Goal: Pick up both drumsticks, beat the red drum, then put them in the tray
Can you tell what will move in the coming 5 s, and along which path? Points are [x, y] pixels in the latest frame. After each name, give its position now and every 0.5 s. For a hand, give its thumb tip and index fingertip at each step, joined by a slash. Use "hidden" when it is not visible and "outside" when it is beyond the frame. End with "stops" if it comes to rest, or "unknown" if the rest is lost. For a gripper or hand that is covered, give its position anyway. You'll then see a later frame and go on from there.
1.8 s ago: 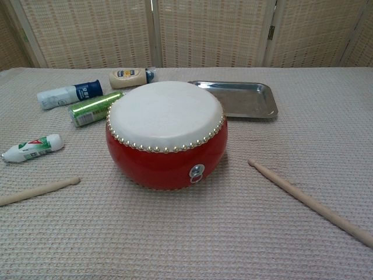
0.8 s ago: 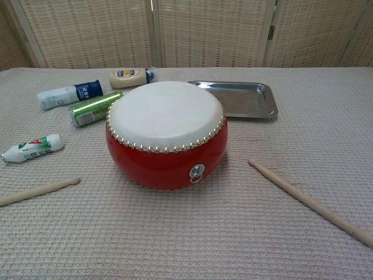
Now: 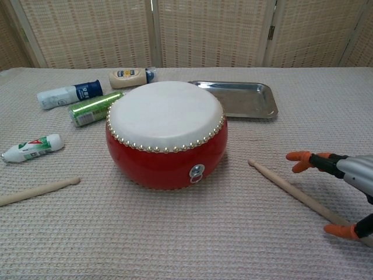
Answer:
wooden drumstick: [312, 203] [308, 186] [305, 177] [305, 178] [304, 173] [303, 155] [309, 118] [335, 102] [338, 109] [340, 111] [340, 111]
right robot hand: [325, 229]/[287, 156] [327, 206]/[295, 149] [311, 189]/[288, 150] [283, 182]/[269, 161] [277, 179]/[268, 165] [279, 160]/[273, 153] [302, 107]/[296, 104] [342, 80]/[332, 77] [343, 85]/[325, 89] [325, 106]/[317, 120] [308, 120]/[318, 141]

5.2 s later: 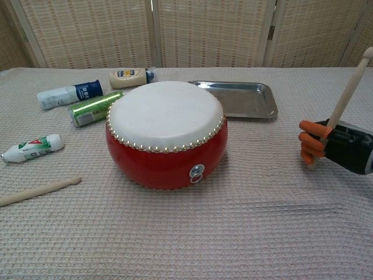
wooden drumstick: [339, 110] [321, 110] [319, 111] [338, 81] [348, 72] [353, 69] [356, 63] [360, 57] [362, 52] [362, 55] [361, 57]
wooden drumstick: [28, 194] [28, 194] [28, 194] [28, 194] [28, 194] [28, 194] [27, 195] [24, 185] [18, 158] [8, 130] [1, 165]
left robot hand: outside outside outside [0, 163]/[12, 131] [14, 188]/[30, 163] [26, 202]/[39, 181] [32, 202]/[39, 187] [32, 189]/[39, 176] [22, 152]/[28, 142] [0, 108]/[3, 104] [0, 114]/[0, 106]
right robot hand: [301, 125]/[322, 147] [293, 126]/[324, 133] [301, 126]/[331, 121] [332, 98]/[358, 88] [347, 90]/[370, 80] [350, 88]/[372, 79] [351, 85]/[372, 75] [355, 80]/[372, 71] [359, 76]/[372, 67] [358, 79]/[372, 70] [357, 81]/[372, 72]

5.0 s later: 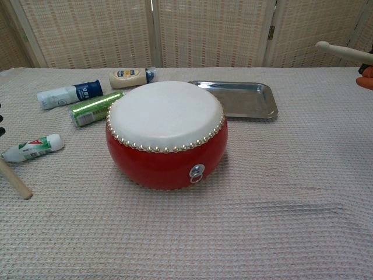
wooden drumstick: [361, 57] [363, 54] [365, 48] [366, 45] [366, 41] [367, 35] [367, 43] [350, 66] [310, 78] [263, 83] [237, 76]
wooden drumstick: [1, 165] [1, 162] [0, 174] [0, 168] [0, 163] [0, 163] [0, 149] [0, 116] [13, 88] [45, 74] [80, 85]
left robot hand: [0, 114]/[0, 106] [0, 108]/[4, 107] [2, 116]/[9, 127] [17, 141]/[19, 151] [28, 161]/[26, 169] [35, 172]/[21, 166] [25, 166]/[13, 164] [10, 139]/[3, 137] [16, 106]/[11, 105] [51, 87]/[39, 90] [82, 93]/[67, 98]
right robot hand: [357, 81]/[372, 72] [358, 79]/[372, 70] [361, 75]/[372, 66] [364, 73]/[372, 64] [364, 70]/[372, 62] [366, 66]/[372, 58] [367, 73]/[372, 64] [346, 89]/[360, 78] [301, 95]/[325, 83] [262, 96]/[278, 86] [239, 88]/[253, 78]

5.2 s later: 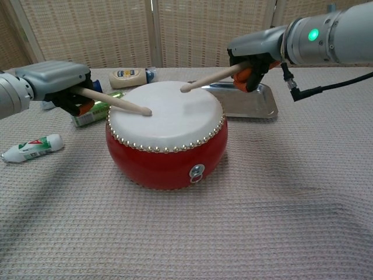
wooden drumstick: [232, 71] [236, 78] [231, 70] [231, 83] [233, 75] [232, 59] [234, 69] [237, 81] [229, 71] [229, 68] [224, 69]
wooden drumstick: [94, 95] [89, 79] [93, 89] [90, 80] [92, 84] [98, 94] [97, 85] [94, 75] [94, 84] stops
left robot hand: [93, 103]/[79, 107] [89, 87]/[74, 93] [92, 96]/[77, 102] [90, 88]/[74, 93] [91, 92]/[76, 97] [96, 102]/[82, 107] [96, 92]/[81, 97] [93, 83]/[79, 89] [93, 92]/[78, 97] stops
right robot hand: [235, 83]/[249, 72] [239, 90]/[253, 81] [235, 82]/[249, 72] [235, 94]/[249, 85] [237, 86]/[251, 77] [235, 71]/[250, 61] [238, 81]/[252, 72] [241, 93]/[254, 85] [232, 83]/[246, 74] [231, 81]/[245, 72] [228, 80]/[242, 71]

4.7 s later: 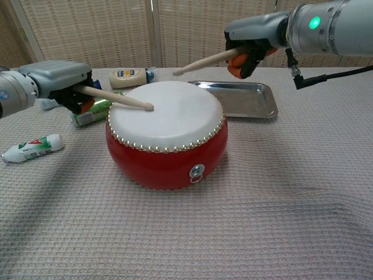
wooden drumstick: [226, 55] [223, 79] [233, 79] [228, 54] [236, 83] [266, 58] [258, 78] [247, 76] [236, 81] [219, 85] [218, 96]
wooden drumstick: [96, 93] [96, 76] [96, 75] [103, 97] [74, 48] [62, 60] [48, 62] [37, 61] [34, 60] [38, 59] [75, 59]
left robot hand: [93, 101]/[79, 106] [94, 85]/[80, 90] [95, 83]/[80, 89] [99, 108]/[85, 112] [76, 59]/[61, 66] [66, 71]/[50, 76] [55, 73]/[39, 80] [46, 72]/[29, 79] [43, 71]/[26, 78] [48, 70]/[31, 77] [78, 69]/[61, 75]
right robot hand: [228, 68]/[244, 58] [227, 88]/[241, 79] [234, 89]/[247, 81] [230, 66]/[247, 57] [237, 94]/[251, 86] [267, 70]/[281, 61] [262, 89]/[274, 83] [244, 91]/[253, 85] [235, 95]/[234, 81] [233, 91]/[226, 62] [236, 71]/[221, 35]

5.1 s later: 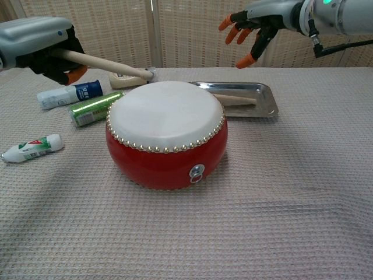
wooden drumstick: [218, 99] [217, 111] stops
wooden drumstick: [84, 60] [113, 68] [133, 65] [148, 66] [154, 68] [157, 64] [157, 63] [154, 64] [153, 60] [164, 51] [181, 37]
left robot hand: [86, 68]/[69, 75] [108, 75]/[94, 79] [124, 73]/[111, 77] [136, 73]/[123, 77] [140, 74]/[128, 79] [139, 74]/[126, 78] [138, 78]/[126, 79] [139, 81]/[128, 80] [134, 76]/[123, 75] [121, 71]/[110, 67] [109, 66]/[98, 62]
right robot hand: [237, 66]/[220, 29] [234, 78]/[210, 50] [195, 93]/[175, 61] [167, 95]/[157, 74] [159, 83]/[158, 82] [159, 75]/[160, 78] [159, 74]/[161, 77] [158, 73]/[159, 75] [158, 69]/[159, 72] [174, 59]/[174, 62] [200, 43]/[199, 47]

